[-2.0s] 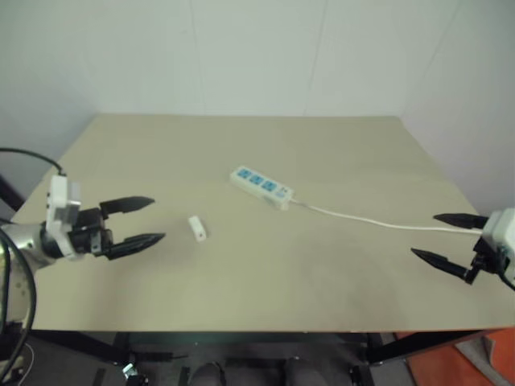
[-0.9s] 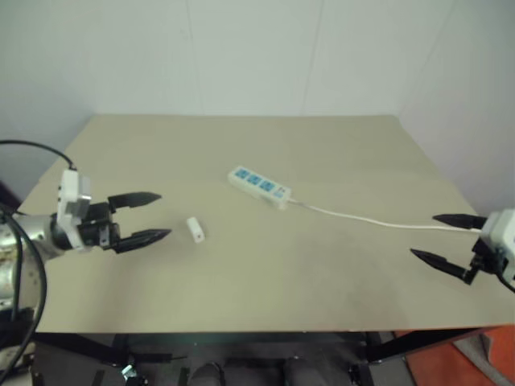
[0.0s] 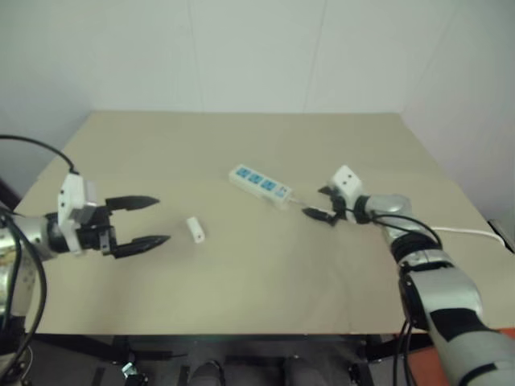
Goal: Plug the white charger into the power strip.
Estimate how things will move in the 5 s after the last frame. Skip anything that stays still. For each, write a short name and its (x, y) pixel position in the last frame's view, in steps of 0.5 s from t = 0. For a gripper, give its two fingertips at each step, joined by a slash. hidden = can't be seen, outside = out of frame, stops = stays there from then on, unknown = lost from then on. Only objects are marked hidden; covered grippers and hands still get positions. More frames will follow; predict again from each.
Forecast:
white power strip with blue sockets: (260, 187) (260, 187) (262, 190) (281, 216) (284, 216) (284, 216) (284, 216) (288, 219) (307, 242) (305, 253) (298, 253)
left gripper: (160, 200)/(171, 236) (156, 199)/(168, 236) (162, 194)/(173, 231) (176, 194)/(184, 230) (179, 192)/(187, 227) (179, 195)/(186, 231) (179, 193)/(186, 230) (188, 187)/(192, 224) (216, 180)/(198, 212) (222, 208)/(185, 225) (219, 225)/(177, 239)
right gripper: (318, 191)/(302, 210) (310, 205)/(301, 212) (309, 212)/(306, 216) (331, 239)/(320, 254) (322, 225)/(300, 245) (311, 217)/(288, 235) (311, 222)/(288, 237) (315, 223)/(293, 239) (340, 240)/(325, 265) (338, 248)/(326, 276) (332, 249)/(319, 277)

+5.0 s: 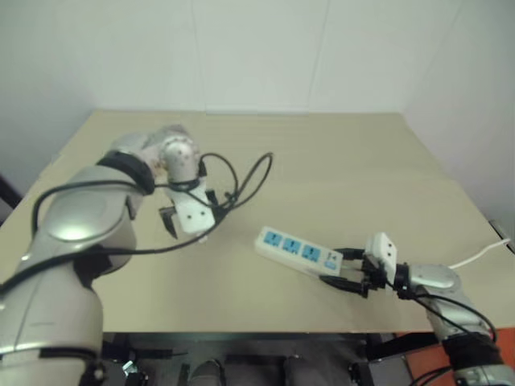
white power strip with blue sockets: (299, 253) (297, 253) (297, 253) (297, 253) (297, 253) (296, 253) (296, 253) (286, 251) (272, 248) (261, 246) (257, 247)
white charger: (196, 229) (196, 229) hidden hidden hidden hidden (228, 205) (243, 196) (259, 208) (272, 221) (273, 231)
left gripper: (219, 224)/(177, 239) (219, 229)/(175, 242) (219, 230)/(180, 242) (213, 229)/(185, 238) (210, 226)/(192, 233) (219, 219)/(206, 226) (229, 211)/(220, 218) (252, 194)/(246, 204) (267, 199)/(264, 209) (280, 206)/(279, 216) (281, 216)/(281, 226)
right gripper: (332, 249)/(319, 277) (331, 250)/(317, 277) (329, 250)/(315, 277) (330, 251)/(315, 277) (330, 251)/(315, 277) (329, 251)/(315, 277) (329, 250)/(314, 277) (320, 246)/(307, 273) (304, 240)/(295, 268) (292, 235)/(285, 264) (289, 235)/(281, 264)

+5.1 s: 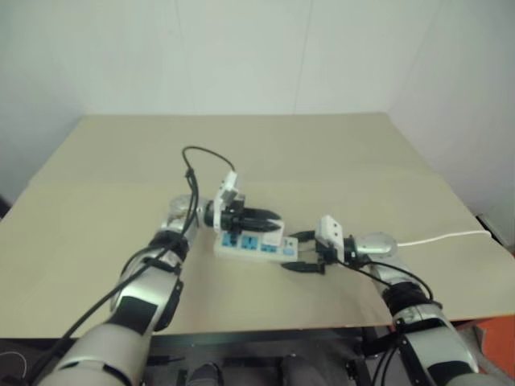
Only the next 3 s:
white charger: (273, 233) (273, 235) (272, 237) (270, 241) (269, 244) (269, 247) (269, 250)
left gripper: (282, 218)/(282, 228) (282, 220)/(282, 230) (282, 222)/(282, 232) (279, 226)/(279, 236) (276, 230)/(275, 242) (270, 234)/(268, 254) (264, 238)/(261, 266)

